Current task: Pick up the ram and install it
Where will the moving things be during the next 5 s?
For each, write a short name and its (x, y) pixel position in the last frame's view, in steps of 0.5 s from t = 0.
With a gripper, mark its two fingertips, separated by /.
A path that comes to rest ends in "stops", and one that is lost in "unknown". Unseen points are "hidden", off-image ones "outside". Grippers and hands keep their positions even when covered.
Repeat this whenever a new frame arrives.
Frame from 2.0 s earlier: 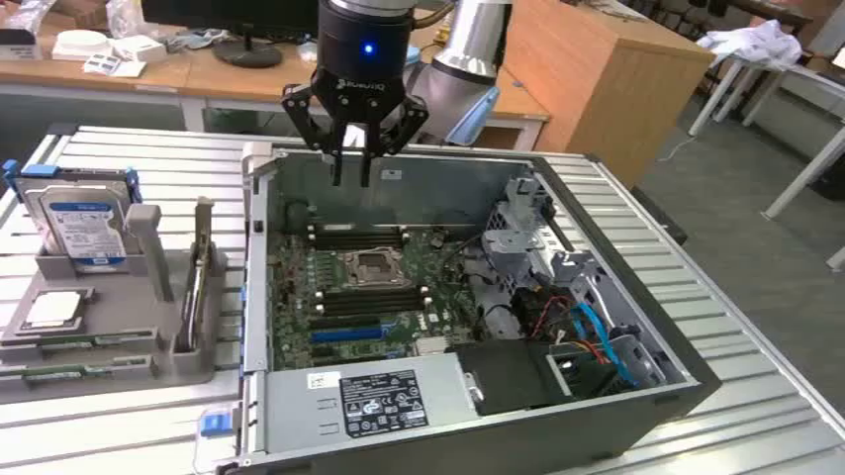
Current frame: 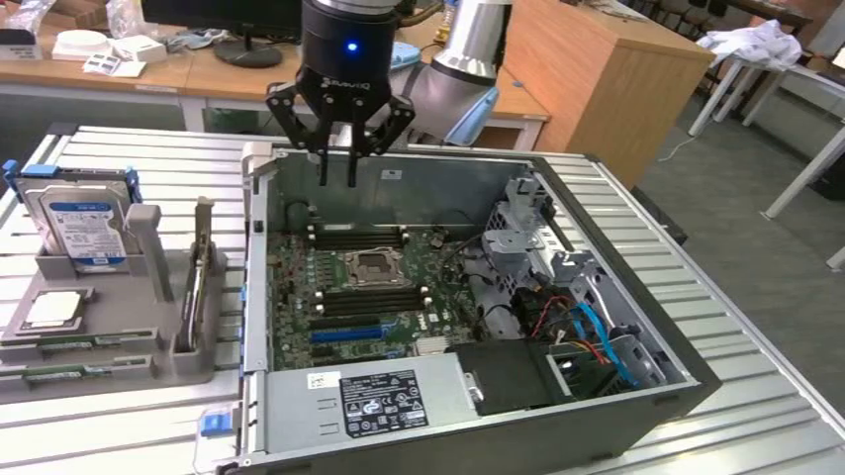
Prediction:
black two-finger gripper: (322, 185)/(351, 186) (306, 185)/(336, 186) (291, 185)/(320, 186) (273, 185)/(303, 186) (253, 185)/(285, 186) (235, 185)/(266, 187) (216, 186)/(249, 188) (197, 187)/(230, 188) (174, 188)/(208, 189) (148, 189)/(182, 191) (120, 191)/(156, 193)

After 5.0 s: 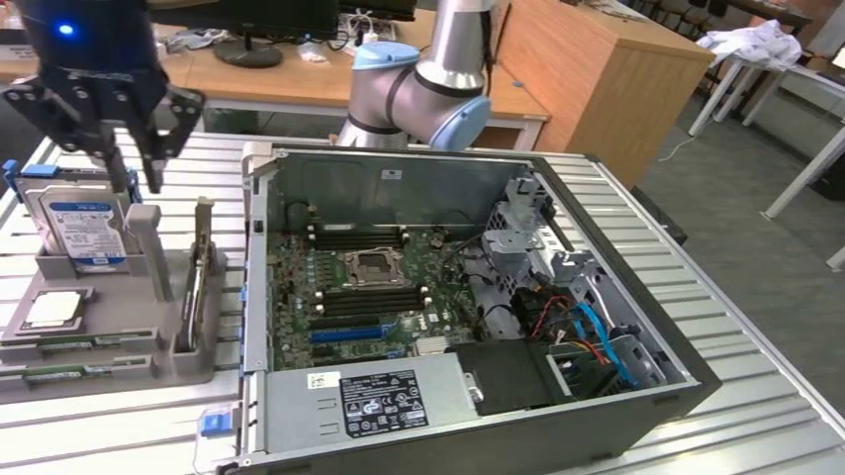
black two-finger gripper: (120, 191)/(156, 193) (89, 193)/(127, 194) (60, 194)/(98, 196) (35, 195)/(75, 197) (31, 195)/(72, 197) (30, 195)/(71, 197) (30, 195)/(71, 197) (30, 196)/(71, 197) (29, 199)/(72, 197) (31, 204)/(75, 200) (34, 210)/(77, 204)

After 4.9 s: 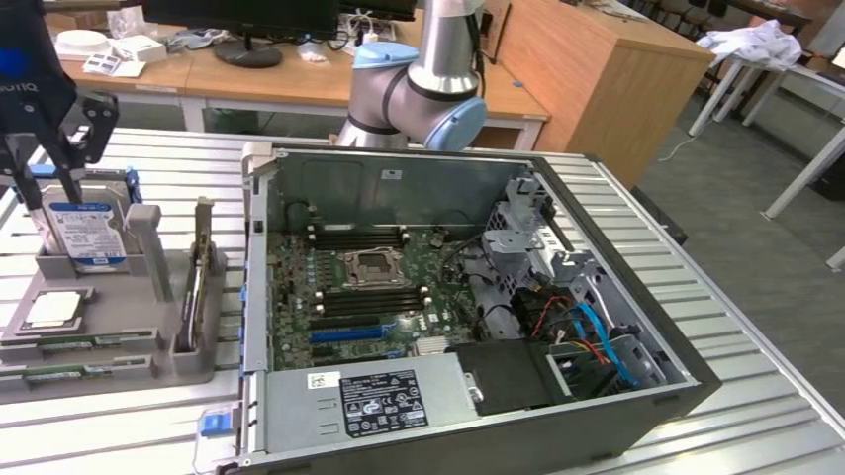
black two-finger gripper: (33, 208)/(77, 203) (36, 215)/(78, 207) (39, 221)/(80, 212) (42, 227)/(82, 216) (46, 233)/(84, 220) (49, 239)/(86, 225) (51, 245)/(87, 230) (56, 252)/(89, 235) (61, 259)/(90, 241) (64, 266)/(91, 247) (67, 273)/(91, 253)

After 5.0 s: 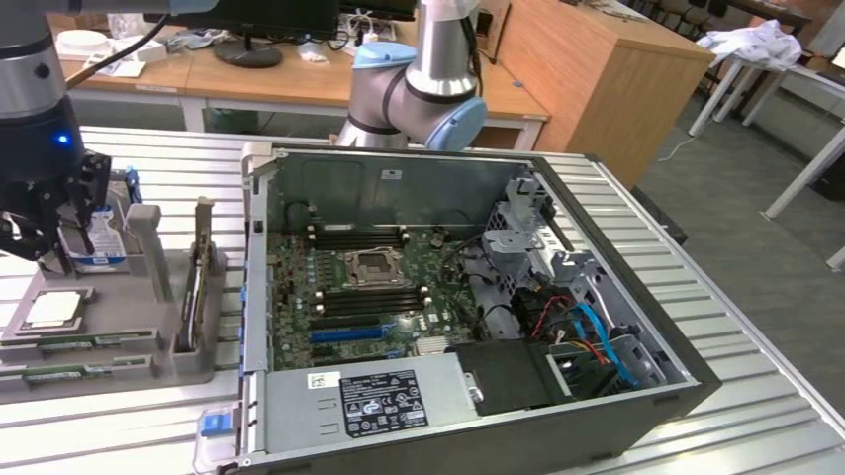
black two-finger gripper: (67, 273)/(91, 253) (70, 278)/(90, 258) (72, 284)/(88, 263) (74, 289)/(87, 268) (76, 295)/(84, 274) (76, 301)/(82, 282) (74, 309)/(79, 289) (72, 317)/(77, 297) (70, 324)/(76, 305) (69, 332)/(74, 312) (67, 340)/(72, 320)

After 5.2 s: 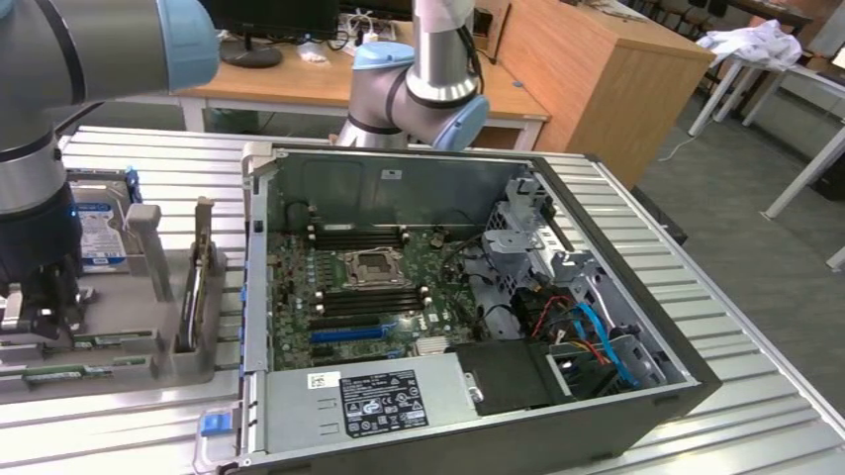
black two-finger gripper: (66, 343)/(71, 323) (67, 349)/(72, 329) (67, 355)/(73, 335) (68, 361)/(73, 340) (68, 367)/(74, 346) (70, 370)/(75, 349) (72, 372)/(77, 350) (74, 373)/(79, 352) stops

